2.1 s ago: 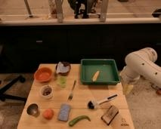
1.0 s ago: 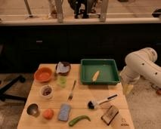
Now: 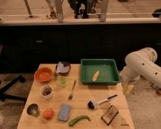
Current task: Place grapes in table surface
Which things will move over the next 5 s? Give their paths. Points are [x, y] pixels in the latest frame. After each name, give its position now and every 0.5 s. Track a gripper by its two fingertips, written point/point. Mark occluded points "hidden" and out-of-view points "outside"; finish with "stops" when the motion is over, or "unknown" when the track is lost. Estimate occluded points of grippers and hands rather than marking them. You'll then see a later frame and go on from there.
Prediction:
robot's right gripper: [124, 94]/[120, 76] [125, 94]/[119, 76] [123, 95]/[113, 77] [114, 97]/[101, 79] [103, 98]/[87, 83] [100, 99]/[83, 85] [100, 99]/[83, 85] [89, 93]/[72, 83] [81, 91]/[63, 84] [73, 91]/[55, 86] [71, 91]/[53, 87]

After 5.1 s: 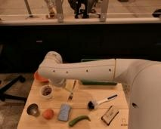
robot's right gripper: [71, 91]/[53, 87] [65, 91]/[47, 88] [57, 91]/[39, 90] [53, 91]/[35, 91] [53, 91]/[36, 90] [56, 91]/[39, 89] [57, 91]/[40, 89] [55, 92]/[45, 91] [50, 91]/[49, 91] [48, 91]/[47, 91] [46, 90]/[44, 90]

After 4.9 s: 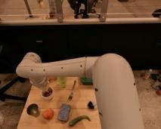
bunch of red grapes: [47, 92] [47, 96] [45, 93] [43, 91] [40, 89] [42, 81] [48, 76] [56, 74] [62, 73] [63, 74] [63, 75]
white cup: [47, 93] [47, 97] [47, 95] [47, 94] stops
robot's right gripper: [46, 91]/[45, 90] [44, 88]/[42, 88] [42, 87]/[41, 87] [40, 84]/[38, 84] [37, 80]/[35, 79] [39, 72]/[37, 72] [47, 65]/[46, 65] [55, 64]/[54, 63] [62, 64]/[61, 63] [63, 65]/[62, 65] [63, 65]/[62, 65]

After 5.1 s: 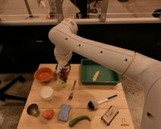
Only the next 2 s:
bunch of red grapes: [63, 76] [73, 76] [79, 79] [81, 83] [79, 87]
robot's right gripper: [63, 65]/[62, 65] [72, 66]/[71, 66] [79, 70]/[77, 69] [80, 75]/[79, 75] [81, 79]/[80, 79]

